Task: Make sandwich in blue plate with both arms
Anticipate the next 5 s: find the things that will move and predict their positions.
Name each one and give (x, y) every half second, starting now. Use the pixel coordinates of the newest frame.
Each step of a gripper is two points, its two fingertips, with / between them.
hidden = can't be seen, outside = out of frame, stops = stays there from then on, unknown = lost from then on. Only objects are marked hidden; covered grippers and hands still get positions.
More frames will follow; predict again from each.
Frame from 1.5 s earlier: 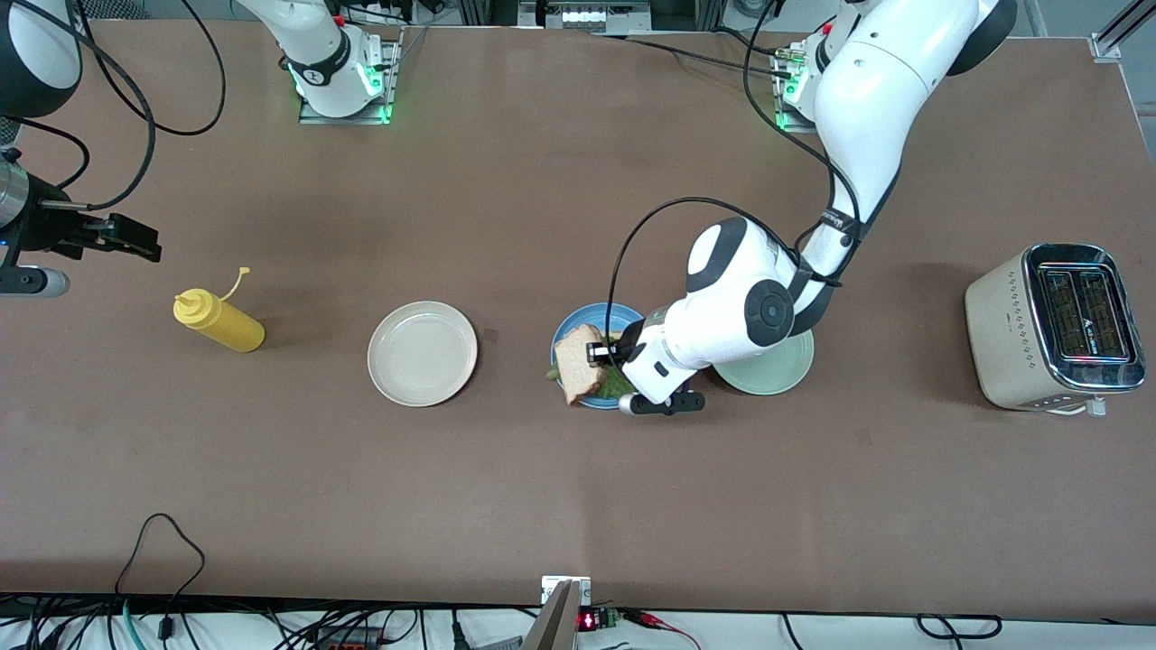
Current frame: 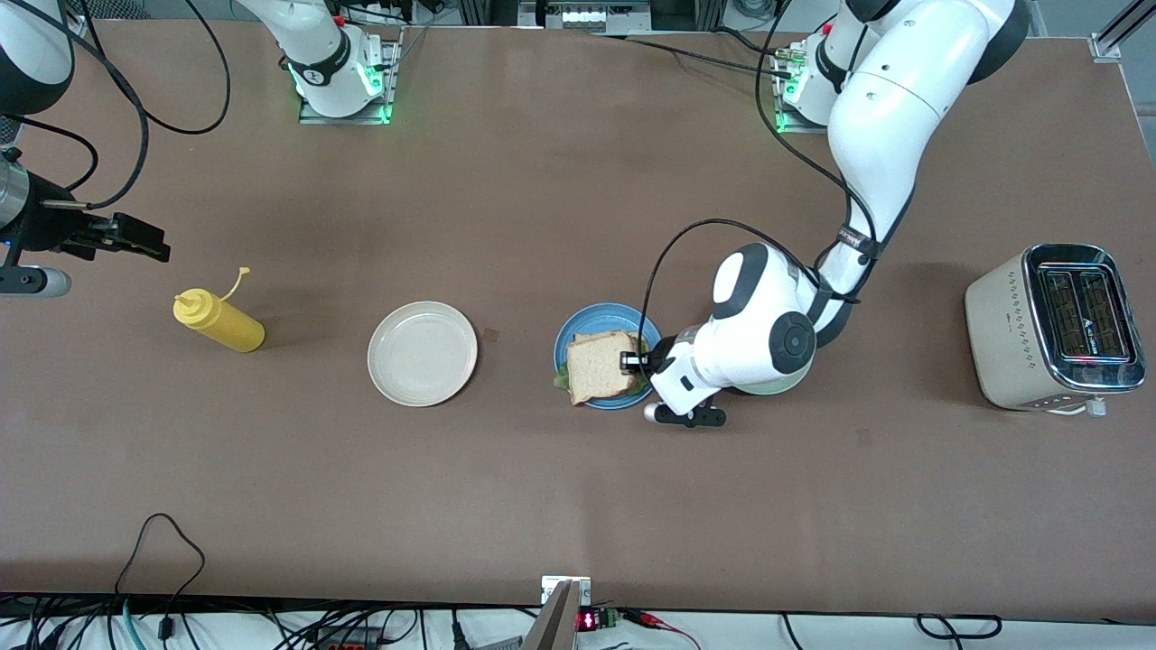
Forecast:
robot's left gripper: (622, 368)/(626, 368) (627, 362)/(642, 364) (617, 358)/(660, 364) (680, 361)/(732, 369) (796, 388)/(855, 391) (895, 356)/(963, 361) (973, 307)/(1044, 307) (957, 274)/(1025, 275) (937, 265)/(1005, 265) (948, 266)/(1015, 264) (948, 266)/(1015, 264)

